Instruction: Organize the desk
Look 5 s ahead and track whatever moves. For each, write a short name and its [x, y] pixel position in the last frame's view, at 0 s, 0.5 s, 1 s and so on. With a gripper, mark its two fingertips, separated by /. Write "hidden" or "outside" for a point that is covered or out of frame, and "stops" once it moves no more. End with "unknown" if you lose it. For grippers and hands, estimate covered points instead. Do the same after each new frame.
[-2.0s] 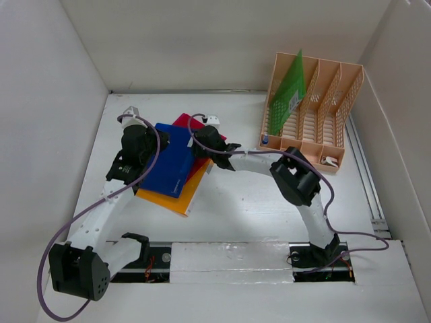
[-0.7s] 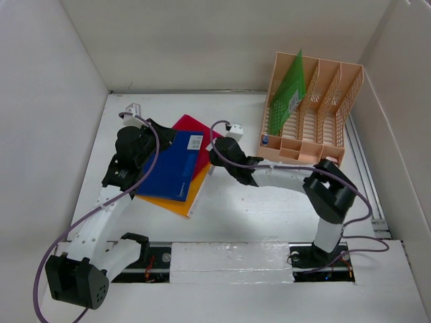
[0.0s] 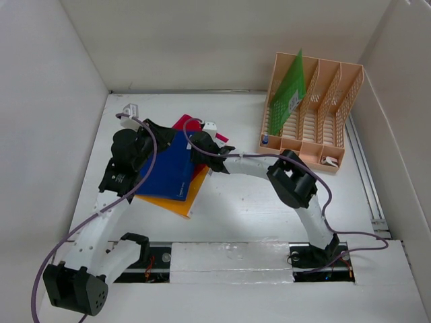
blue folder: [168, 164] [165, 171] [181, 184] [184, 189] [185, 189] [189, 189] [196, 181] [213, 136] [282, 90] [298, 79] [297, 79]
robot's right gripper: [192, 155]/[198, 155] [195, 159]/[195, 159] [212, 169]/[212, 169] [211, 178]/[225, 181] [204, 181]/[214, 184] [210, 181]/[212, 182] [214, 174]/[215, 175] [225, 132]/[228, 132] [291, 84]/[294, 85] [311, 76]/[314, 78] [300, 75]/[303, 76]

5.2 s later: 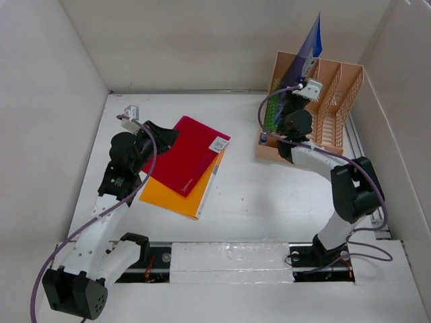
blue folder: [296, 79] [287, 94] [288, 95] [288, 94] [288, 94] [292, 91] [295, 88] [295, 85] [295, 82] [293, 84] [293, 88]
robot's right gripper: [298, 76]/[301, 77] [289, 96]/[291, 97] [278, 98]/[289, 102] [289, 80]/[301, 86] [293, 83]/[304, 88] [304, 86]/[307, 88] [311, 69]/[314, 71] [300, 80]/[303, 81] [302, 79]/[305, 81] [298, 82]/[301, 84] [301, 86]/[304, 88]

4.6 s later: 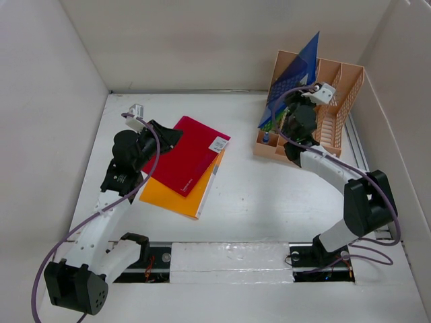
blue folder: [293, 85] [293, 88] [292, 90] [293, 86] [294, 81] [291, 85] [284, 91] stops
small blue-capped bottle: [266, 138] [266, 138] [266, 138] [266, 137] [264, 133] [262, 131] [262, 131] hidden hidden hidden [261, 130]
robot's left gripper: [180, 131]/[182, 131] [180, 132]/[182, 131] [180, 132]/[182, 131] [180, 132]/[182, 131] [180, 132]/[182, 131] [180, 132]/[182, 131] [181, 132]/[183, 131] [180, 133]/[184, 131] [179, 138]/[183, 136] [178, 141]/[183, 139] [183, 145]/[187, 143]
robot's right gripper: [297, 83]/[300, 84] [302, 86]/[305, 87] [302, 79]/[305, 81] [305, 74]/[308, 75] [303, 72]/[306, 73] [301, 74]/[304, 75] [284, 94]/[298, 100] [295, 74]/[315, 85] [241, 137]/[244, 137] [222, 145]/[234, 149] [220, 144]/[224, 145]

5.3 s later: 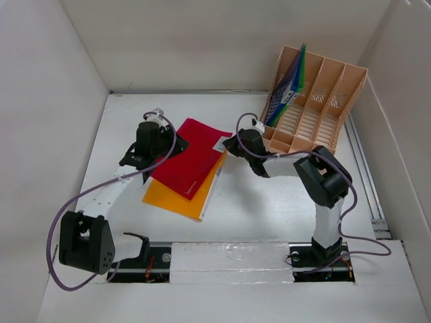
red folder: [191, 158] [200, 173] [215, 190] [215, 194] [213, 195] [211, 196] [224, 150] [257, 86] [295, 73] [294, 73] [291, 72]
orange folder: [187, 178] [197, 189] [205, 198] stops
robot's left gripper: [184, 145]/[188, 143] [183, 147]/[187, 145] [184, 149]/[188, 147] [192, 161]/[194, 160] [194, 167]/[196, 167] [197, 167]/[198, 166] [194, 139]/[196, 139] [190, 134]/[195, 134] [194, 137]/[200, 136] stops
robot's right gripper: [225, 142]/[225, 142] [235, 153]/[235, 153] [248, 163]/[248, 163] [243, 172]/[252, 177] [232, 180]/[239, 185] [234, 181]/[234, 181] [239, 141]/[240, 141] [270, 80]/[272, 80] [306, 72]/[307, 72] [301, 67]/[302, 67] [295, 66]/[296, 66]

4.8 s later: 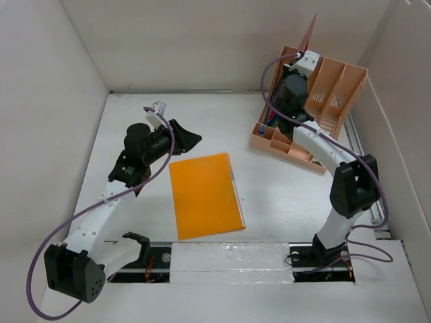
red folder: [292, 71] [291, 74] [287, 82] [283, 88] stops
orange folder: [206, 196] [206, 196] [206, 196] [206, 196] [206, 196] [206, 196] [206, 196] [204, 196] [199, 197] [198, 197] [196, 196]
robot's left gripper: [195, 137]/[201, 136] [196, 138]/[202, 137] [196, 139]/[202, 138] [195, 138]/[201, 137] [191, 139]/[193, 139] [186, 152]/[188, 151] [175, 178]/[183, 174] [177, 186]/[184, 182] [180, 184]/[187, 180] [185, 182]/[191, 179] [191, 179]/[196, 175]
robot's right gripper: [296, 65]/[297, 65] [292, 70]/[293, 70] [284, 83]/[285, 83] [275, 94]/[285, 99] [275, 96]/[279, 98] [235, 169]/[246, 170] [227, 185]/[240, 187] [224, 189]/[236, 191] [217, 191]/[227, 193] [220, 189]/[225, 189] [214, 178]/[226, 179]

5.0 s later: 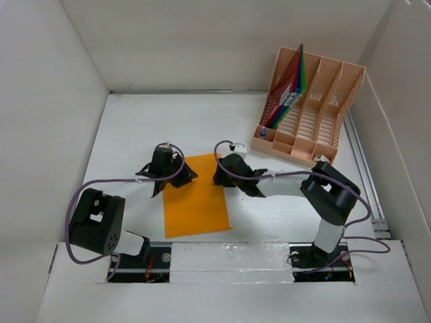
orange folder: [195, 196] [194, 196] [193, 196] [195, 193] [197, 191] [197, 191] [197, 191] [197, 191] [199, 176] [206, 162] [208, 158]
small blue-capped bottle: [263, 132] [263, 132] [263, 132] [263, 132] [264, 132] [273, 136] stops
robot's left gripper: [191, 179]/[196, 175] [193, 177]/[198, 174] [195, 166]/[199, 163] [196, 160]/[201, 157] [201, 177]/[207, 174] [211, 177]/[218, 176] [195, 163]/[197, 162] [190, 158]/[191, 157] [183, 154]/[187, 152] [181, 159]/[190, 154] [210, 189]/[221, 185]
robot's right gripper: [215, 178]/[226, 179] [219, 176]/[219, 176] [213, 154]/[223, 155] [214, 156]/[223, 156] [241, 160]/[241, 160] [233, 167]/[243, 169] [224, 212]/[224, 212] [207, 239]/[207, 239] [186, 209]/[186, 209] [199, 190]/[203, 189] [229, 169]/[234, 169]

